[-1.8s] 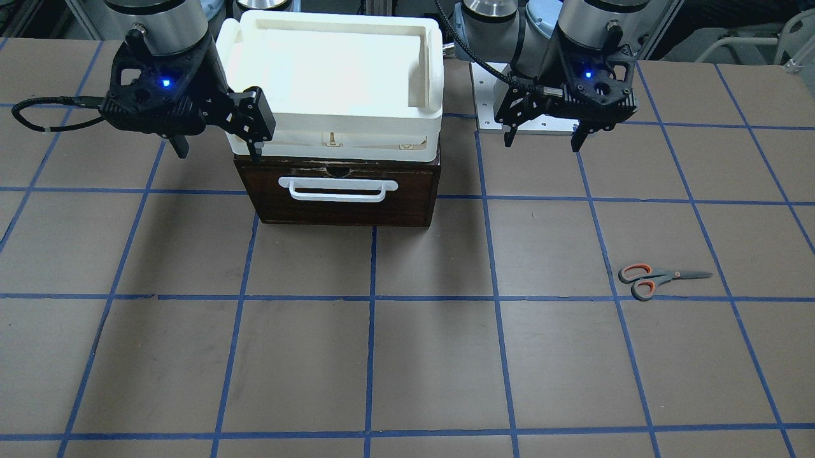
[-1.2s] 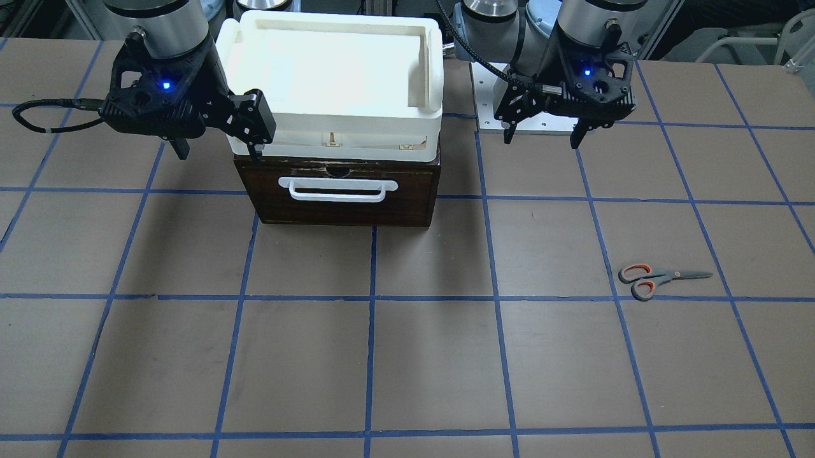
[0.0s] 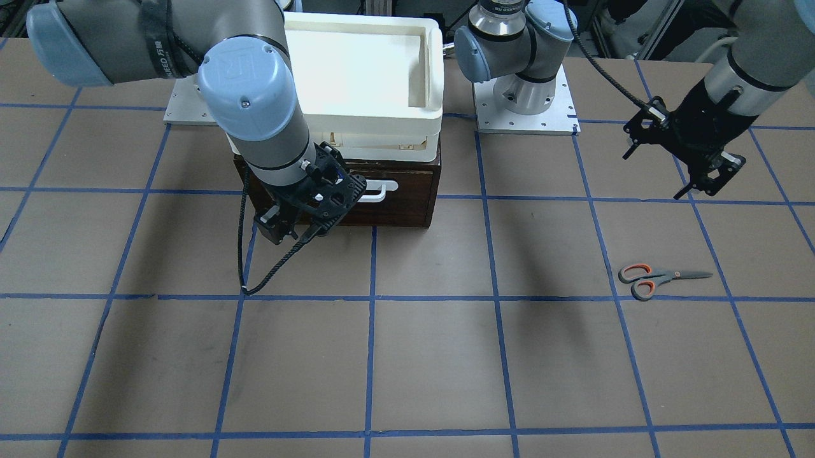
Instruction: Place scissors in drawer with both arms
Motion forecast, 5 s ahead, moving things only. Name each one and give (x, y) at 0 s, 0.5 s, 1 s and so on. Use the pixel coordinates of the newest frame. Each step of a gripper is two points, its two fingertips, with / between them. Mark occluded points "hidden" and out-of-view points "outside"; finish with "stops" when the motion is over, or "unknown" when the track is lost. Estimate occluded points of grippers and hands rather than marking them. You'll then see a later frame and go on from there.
wooden drawer with white handle: (339, 158) (339, 158) (339, 158) (339, 158) (339, 158) (339, 158) (338, 163) (338, 174) (337, 184) (336, 197) (334, 213)
robot's left gripper: (672, 195)/(626, 159) (712, 230)/(683, 188) (711, 268)/(692, 226) (699, 294)/(685, 253) (674, 291)/(662, 252) (670, 291)/(658, 253) (668, 290)/(657, 255) (662, 291)/(653, 261) (663, 287)/(659, 271) (665, 285)/(662, 273) (670, 285)/(667, 272)
robot's right gripper: (328, 189)/(290, 228) (350, 183)/(328, 230) (357, 183)/(352, 232) (336, 189)/(340, 237) (332, 183)/(336, 230) (331, 184)/(334, 227) (332, 190)/(335, 226) (328, 212)/(330, 247) (325, 239)/(327, 272) (324, 256)/(327, 288) (317, 271)/(321, 300)

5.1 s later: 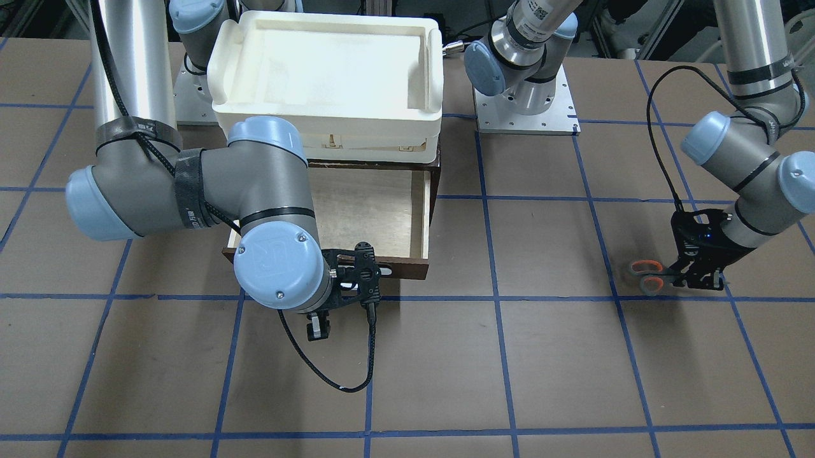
orange-handled scissors: (670, 276) (644, 270) (617, 264) (591, 257) (516, 249) (435, 230) (392, 223) (364, 221) (336, 219) (335, 225) (335, 226)
robot's left gripper: (673, 284)/(670, 271) (688, 279)/(685, 265) (665, 267)/(661, 251) (601, 265)/(598, 249) (533, 258)/(528, 241) (443, 234)/(438, 218) (378, 226)/(374, 211) (348, 225)/(345, 211) (344, 222)/(342, 207) (342, 224)/(338, 200) (346, 223)/(342, 193)
robot's right gripper: (317, 274)/(320, 303) (318, 285)/(321, 312) (319, 287)/(322, 314) (309, 281)/(311, 316) (294, 238)/(281, 283) (280, 170)/(234, 213) (279, 146)/(217, 166) (258, 155)/(192, 156) (246, 160)/(181, 157) stops

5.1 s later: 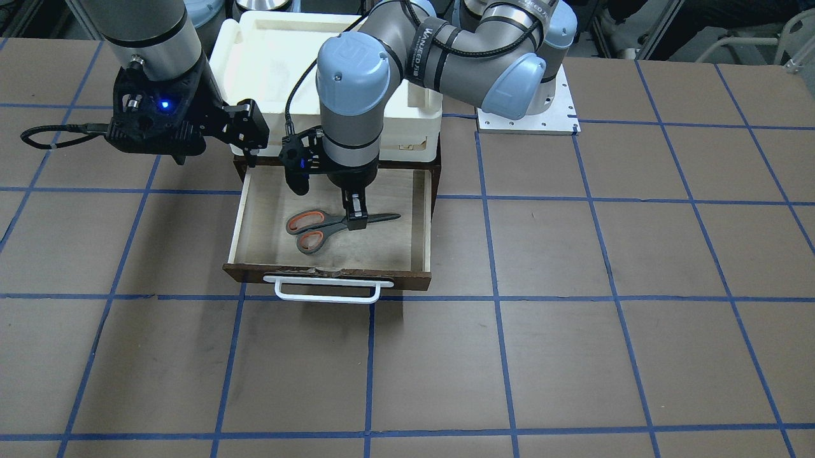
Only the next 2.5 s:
robot's left gripper: (353, 223)/(348, 192) (418, 226)/(411, 191) (546, 210)/(526, 174) (600, 184)/(564, 153) (588, 168)/(530, 152) (592, 158)/(531, 153)

